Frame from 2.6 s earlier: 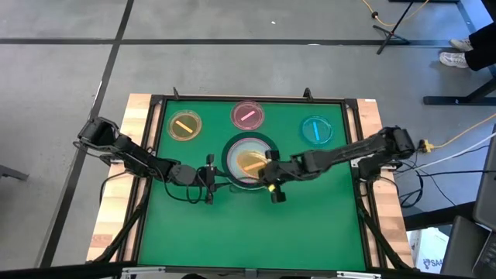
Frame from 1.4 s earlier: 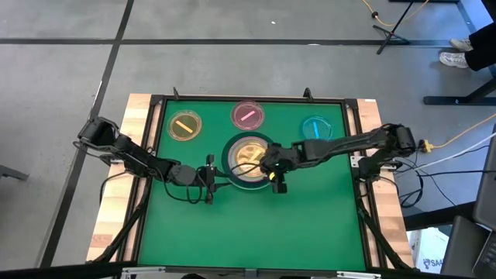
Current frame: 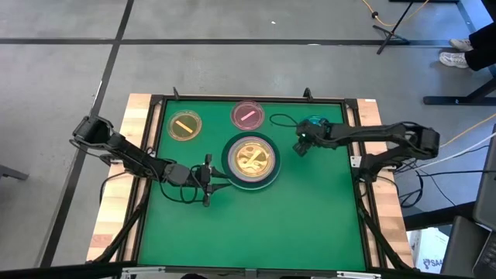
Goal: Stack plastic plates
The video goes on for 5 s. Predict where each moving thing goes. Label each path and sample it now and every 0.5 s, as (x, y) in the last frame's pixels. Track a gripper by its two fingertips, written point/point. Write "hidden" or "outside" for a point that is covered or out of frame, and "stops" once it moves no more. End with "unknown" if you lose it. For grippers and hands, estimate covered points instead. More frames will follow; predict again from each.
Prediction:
translucent blue plate: (316, 130) (316, 129) (312, 128) (302, 128) (293, 127) (268, 143) (255, 154) stops
robot's left gripper: (232, 178)/(232, 184) (232, 179)/(231, 185) (232, 180)/(231, 185) (232, 180)/(231, 185) (232, 179)/(232, 185) (232, 179)/(232, 185) (231, 182)/(230, 188) (228, 181)/(228, 186) (228, 180)/(228, 186) (223, 165)/(224, 170) (199, 134)/(202, 138)
robot's right gripper: (301, 139)/(306, 134) (301, 139)/(306, 134) (302, 137)/(302, 137) (302, 136)/(302, 136) (292, 137)/(292, 137) (269, 156)/(269, 156) (260, 169)/(260, 169) (259, 168)/(259, 168) (257, 170)/(258, 163) (253, 181)/(253, 172) (258, 185)/(257, 176)

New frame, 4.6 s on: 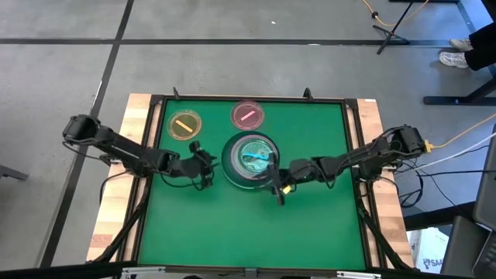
translucent orange plate: (184, 125) (184, 125) (184, 125) (184, 123) (183, 122) (204, 120) (224, 123) (243, 143) (254, 155) stops
robot's left gripper: (219, 160)/(220, 164) (198, 133)/(201, 137) (194, 132)/(197, 136) (193, 132)/(196, 135) (193, 131)/(193, 131) (207, 129)/(207, 129) (226, 138)/(226, 138) (246, 170)/(246, 170) (249, 169)/(249, 170) (249, 150)/(249, 158) (233, 107)/(237, 114)
robot's right gripper: (254, 186)/(253, 177) (260, 181)/(259, 171) (261, 163)/(261, 154) (263, 160)/(263, 151) (264, 161)/(264, 152) (270, 162)/(271, 154) (274, 171)/(275, 163) (279, 176)/(281, 168) (279, 175)/(281, 167) (279, 162)/(283, 155) (283, 147)/(288, 141)

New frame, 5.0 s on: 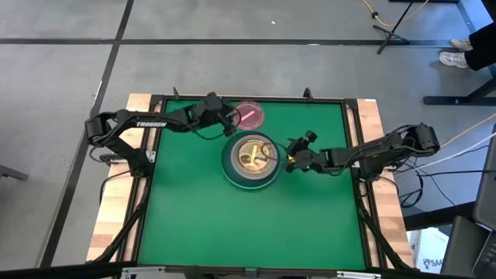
translucent pink plate: (247, 115) (247, 115) (247, 115) (247, 115) (246, 117) (242, 119) (237, 107) (250, 117) (254, 151) stops
robot's left gripper: (233, 107)/(237, 114) (230, 106)/(233, 110) (234, 105)/(237, 109) (233, 109)/(237, 112) (234, 112)/(236, 114) (233, 111)/(233, 111) (230, 95)/(230, 95) (242, 101)/(242, 101) (251, 132)/(251, 132) (252, 132)/(253, 136) (255, 139)/(255, 144)
robot's right gripper: (283, 147)/(288, 141) (285, 139)/(290, 133) (286, 139)/(290, 133) (286, 139)/(290, 133) (285, 140)/(289, 134) (285, 140)/(290, 134) (288, 137)/(292, 131) (296, 136)/(302, 131) (299, 138)/(305, 132) (297, 140)/(302, 134) (295, 143)/(300, 137)

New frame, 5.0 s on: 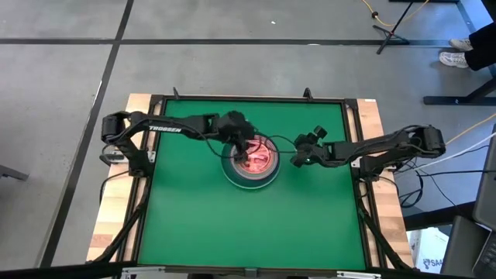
robot's left gripper: (255, 139)/(255, 144) (238, 155)/(239, 161) (209, 150)/(210, 155) (205, 152)/(205, 155) (198, 156)/(198, 156) (196, 156)/(196, 156) (196, 157)/(196, 157) (195, 163)/(195, 163) stops
robot's right gripper: (295, 143)/(300, 137) (289, 157)/(292, 150) (293, 166)/(294, 166) (302, 167)/(302, 167) (309, 168)/(309, 168) (308, 173)/(308, 173) (309, 159)/(309, 159) stops

